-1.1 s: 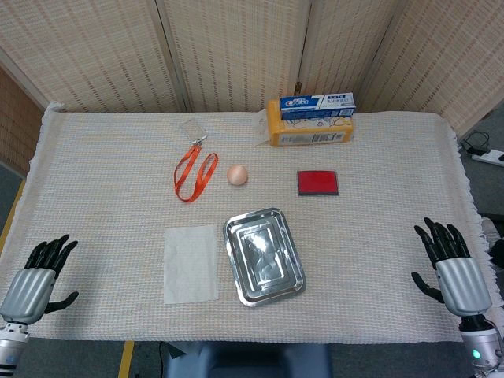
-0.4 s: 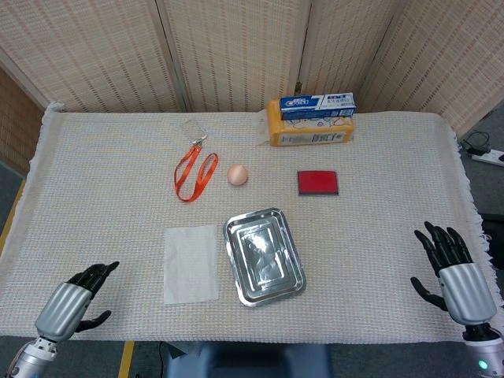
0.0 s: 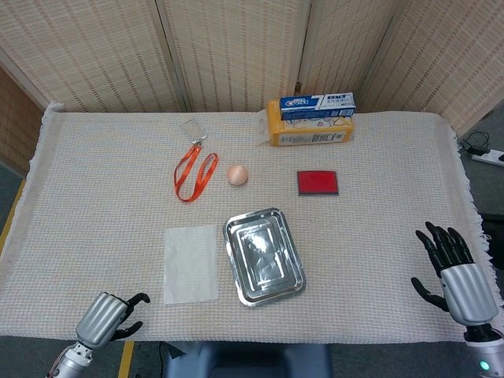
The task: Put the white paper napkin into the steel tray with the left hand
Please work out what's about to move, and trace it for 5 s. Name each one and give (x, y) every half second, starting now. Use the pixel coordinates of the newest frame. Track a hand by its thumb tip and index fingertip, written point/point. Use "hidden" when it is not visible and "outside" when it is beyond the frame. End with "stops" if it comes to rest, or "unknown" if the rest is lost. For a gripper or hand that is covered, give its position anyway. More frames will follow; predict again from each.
white paper napkin: (191, 265) (191, 265) (191, 265) (191, 265) (191, 264) (192, 262) (186, 253) (190, 243) (208, 239) (230, 262) (249, 266)
left robot hand: (142, 323)/(149, 301) (161, 318)/(168, 298) (168, 310)/(176, 295) (172, 307)/(180, 292) (173, 302)/(181, 289) (176, 295)/(181, 289) (169, 280)/(173, 274) (175, 267)/(180, 260) (190, 263)/(194, 255) (211, 278)/(215, 274) (232, 284)/(236, 280)
right robot hand: (413, 278)/(417, 231) (414, 274)/(420, 227) (417, 273)/(423, 226) (417, 272)/(424, 225) (417, 272)/(423, 224) (417, 272)/(423, 225) (417, 273)/(423, 225) (418, 273)/(425, 226) (421, 272)/(429, 224) (423, 271)/(433, 223) (425, 269)/(435, 220)

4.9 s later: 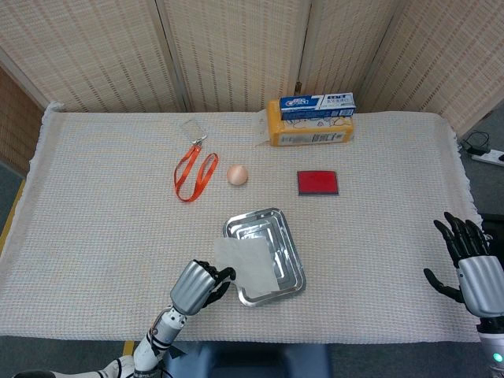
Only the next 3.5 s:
white paper napkin: (247, 265) (257, 267) (263, 261) stops
left robot hand: (229, 283)/(233, 278) (244, 291)/(248, 288) (251, 290)/(257, 282) (255, 296)/(271, 273) (260, 302)/(281, 271) (259, 308)/(282, 278) (228, 295)/(246, 265) (131, 288)/(134, 243)
right robot hand: (425, 269)/(435, 220) (424, 268)/(434, 219) (424, 269)/(433, 220) (423, 269)/(432, 220) (424, 270)/(432, 221) (423, 271)/(432, 222) (420, 275)/(428, 226) (413, 272)/(418, 225)

